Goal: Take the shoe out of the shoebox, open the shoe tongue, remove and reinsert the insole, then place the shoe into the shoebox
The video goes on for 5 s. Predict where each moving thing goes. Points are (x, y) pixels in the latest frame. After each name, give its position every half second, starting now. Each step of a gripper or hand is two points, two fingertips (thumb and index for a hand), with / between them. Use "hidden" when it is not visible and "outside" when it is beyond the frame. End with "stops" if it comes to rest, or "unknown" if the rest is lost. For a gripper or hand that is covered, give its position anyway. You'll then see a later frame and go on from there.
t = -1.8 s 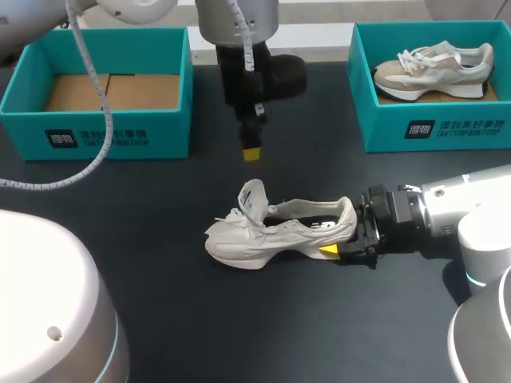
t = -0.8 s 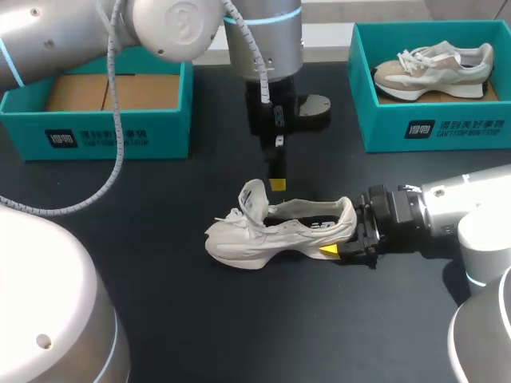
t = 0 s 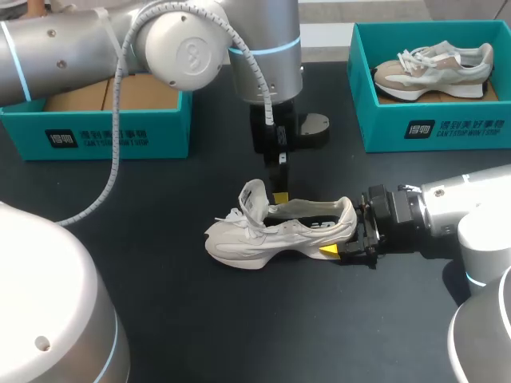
black and blue insole: (284, 231) (284, 231) (284, 231) (284, 231) (284, 231) (284, 231) (284, 231) (284, 231) (284, 229) (284, 226) (284, 220)
human hand: outside (46, 26)/(30, 34) (45, 26)/(29, 34) (44, 25)/(29, 32) (41, 23)/(24, 29) (28, 40)/(17, 49) outside outside (10, 49)/(2, 58) (12, 49)/(4, 58) (38, 36)/(26, 43)
robot's left gripper: (282, 204)/(282, 204) (284, 202)/(284, 202) (301, 214)/(301, 214) (307, 220)/(307, 220) (305, 237)/(304, 238) (304, 238)/(303, 246) (308, 234)/(305, 251) (301, 241)/(301, 242) (299, 238)/(299, 239) (290, 222)/(290, 223) (287, 209)/(287, 210)

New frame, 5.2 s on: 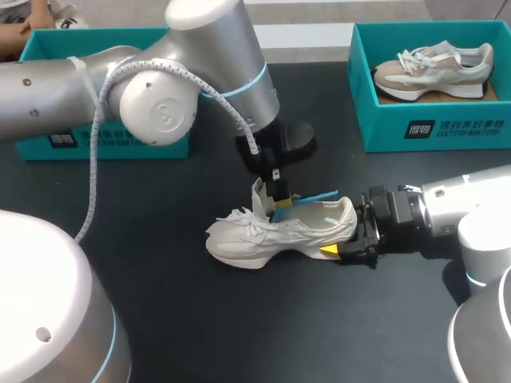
black and blue insole: (283, 218) (298, 215) (301, 216) (303, 216) (303, 215) (307, 209) (321, 185) (323, 161) (316, 137) (310, 113) (327, 111)
robot's left gripper: (286, 206)/(287, 207) (306, 207)/(306, 207) (314, 204)/(316, 223) (322, 201)/(324, 222) (321, 207)/(322, 219) (324, 206)/(324, 208) (344, 177)/(344, 180) (356, 122)/(357, 124) (337, 86)/(337, 87) (329, 87)/(330, 88) (337, 43)/(338, 43)

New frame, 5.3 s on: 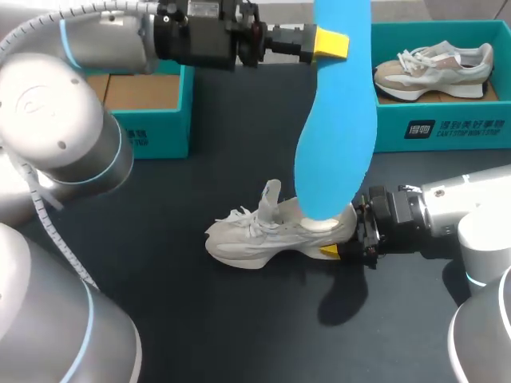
black and blue insole: (338, 109) (327, 144) (320, 154) stops
robot's left gripper: (346, 52)/(347, 51) (336, 87)/(336, 86) (324, 99)/(323, 98) stops
robot's right gripper: (320, 253)/(318, 223) (320, 253)/(318, 223) (320, 253)/(318, 223) (320, 253)/(318, 223) (320, 255)/(318, 220) (321, 248)/(320, 213) (329, 239)/(327, 203) (327, 230)/(325, 192) (320, 226)/(319, 188) stops

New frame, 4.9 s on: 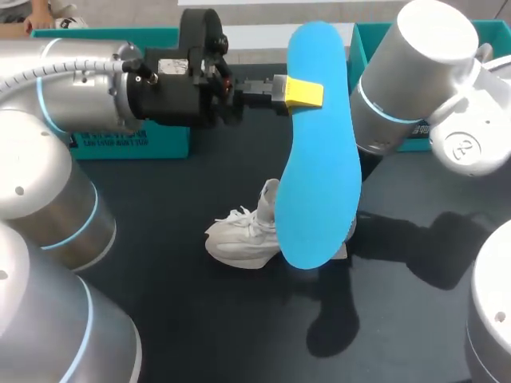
beige sneaker: (279, 231) (279, 231) (279, 231) (279, 231) (279, 232) (273, 216) (279, 210) (282, 204) (283, 206) (283, 211) (277, 219)
robot's right gripper: (320, 224)/(318, 187) (321, 223)/(320, 185) (319, 219)/(316, 183) (306, 227)/(303, 202) (298, 221)/(298, 220) (301, 219)/(301, 218) (304, 223)/(304, 223) (302, 223)/(303, 223) (299, 228)/(300, 228) (299, 230)/(300, 230) (292, 236)/(293, 237)

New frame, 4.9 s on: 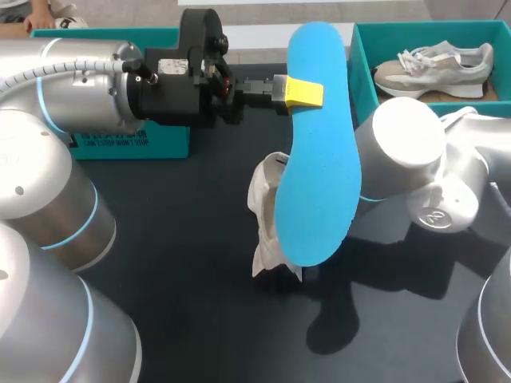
black and blue insole: (319, 152) (319, 152) (319, 152) (319, 152) (319, 152) (319, 152) (318, 149) (305, 134) (289, 126) (283, 130) (281, 141)
robot's left gripper: (322, 100)/(322, 99) (322, 100)/(322, 99) (322, 100)/(322, 99) (322, 100)/(322, 99) (322, 100)/(322, 99) (322, 100)/(322, 99) (322, 100)/(322, 99) (305, 105)/(305, 106) (290, 119)/(290, 121) (286, 123)/(285, 127) (282, 151)/(281, 155)
robot's right gripper: (294, 235)/(295, 235) (278, 231)/(299, 235) (290, 215)/(324, 230) (294, 193)/(324, 213) (317, 164)/(331, 189) (341, 142)/(344, 172) stops

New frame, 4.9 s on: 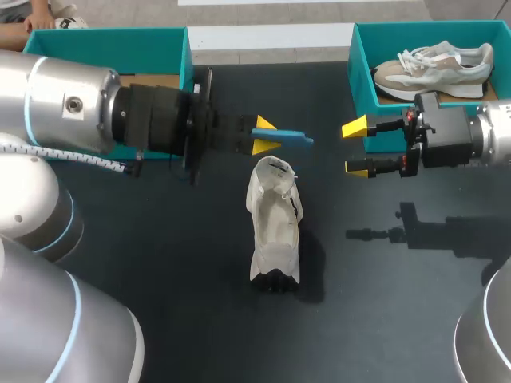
black and blue insole: (282, 137) (277, 157) (278, 167) (290, 169) (302, 165) (307, 165) (308, 169) (307, 173) (303, 176) (301, 173) (299, 172)
robot's left gripper: (283, 142)/(282, 145) (279, 175)/(278, 178) (278, 181)/(277, 183) (292, 190)/(292, 191) (309, 183)/(309, 185) (310, 188)/(309, 190) (286, 176)/(279, 200) (271, 148)/(251, 184) (271, 145)/(235, 179) (280, 140)/(233, 169) (300, 131)/(248, 153)
robot's right gripper: (342, 139)/(345, 169) (342, 139)/(345, 169) (337, 134)/(339, 166) (315, 130)/(315, 162) (305, 141)/(305, 154) (306, 147)/(306, 149) (311, 151)/(311, 153) (307, 158)/(306, 160) (301, 164)/(301, 165) (300, 158)/(300, 160) (295, 156)/(295, 157)

